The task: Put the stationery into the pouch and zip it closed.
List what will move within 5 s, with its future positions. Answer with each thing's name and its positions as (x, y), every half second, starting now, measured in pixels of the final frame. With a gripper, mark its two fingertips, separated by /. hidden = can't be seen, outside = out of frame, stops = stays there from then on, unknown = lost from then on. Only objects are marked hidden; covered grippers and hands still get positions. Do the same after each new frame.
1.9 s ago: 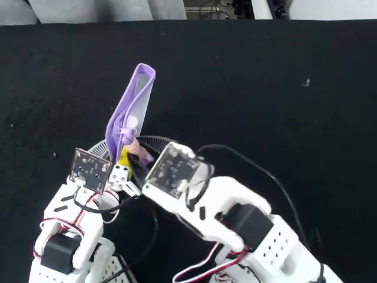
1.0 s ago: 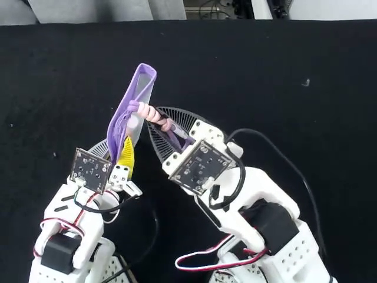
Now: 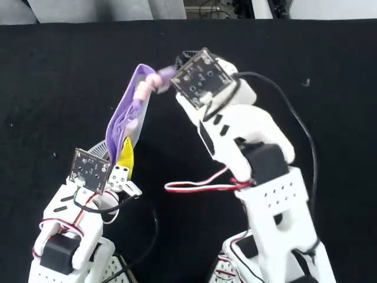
right gripper: (175, 64)/(180, 54) (160, 103)/(176, 84) (145, 135)/(170, 109) (135, 137)/(157, 113) (132, 137)/(148, 120) (129, 137)/(140, 126) (127, 139)/(135, 128) (128, 142)/(139, 126) (135, 148)/(151, 125) (137, 156)/(152, 131) (130, 160)/(142, 138)

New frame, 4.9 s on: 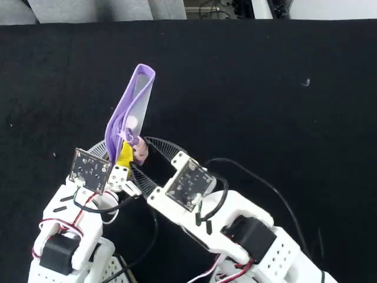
right gripper: (130, 162)/(143, 137) (133, 153)/(140, 140) (140, 144)/(146, 136) (150, 133)/(160, 121) (133, 153)/(152, 127) (124, 152)/(140, 131) (126, 148)/(138, 133) (136, 136)/(145, 124) (144, 117)/(153, 105) (140, 103)/(148, 90) (146, 85)/(152, 71)

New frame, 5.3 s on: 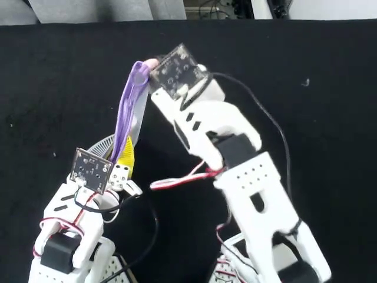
clear pouch with purple zipper: (130, 116) (132, 116) (133, 116) (134, 116) (135, 117) (137, 124) (139, 140) (141, 155) (141, 159) stops
left gripper: (120, 134)/(129, 136) (122, 133)/(130, 136) (122, 133)/(130, 136) (117, 133)/(129, 136) (91, 132)/(119, 130) (71, 132)/(109, 125) (63, 133)/(99, 122) (55, 135)/(89, 119) (54, 135)/(84, 121) (60, 136)/(69, 130) (78, 139)/(83, 137)
right gripper: (151, 71)/(157, 60) (159, 53)/(165, 44) (161, 46)/(167, 37) (168, 48)/(174, 40) (181, 58)/(187, 51) (188, 72)/(194, 66) (183, 92)/(190, 86) (179, 112)/(186, 106) (195, 110)/(235, 88) (198, 113)/(219, 100) (199, 116)/(206, 112)

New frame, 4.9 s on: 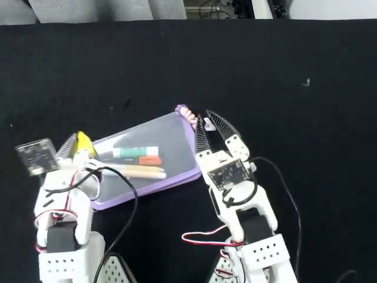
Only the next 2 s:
left gripper: (76, 133)/(80, 131) (87, 160)/(93, 159) (91, 176)/(97, 176) (93, 184)/(99, 184) (93, 185)/(100, 185)
right gripper: (199, 114)/(207, 110) (200, 130)/(206, 126) (204, 162)/(209, 158) (208, 171)/(213, 168) (209, 173)/(214, 170)

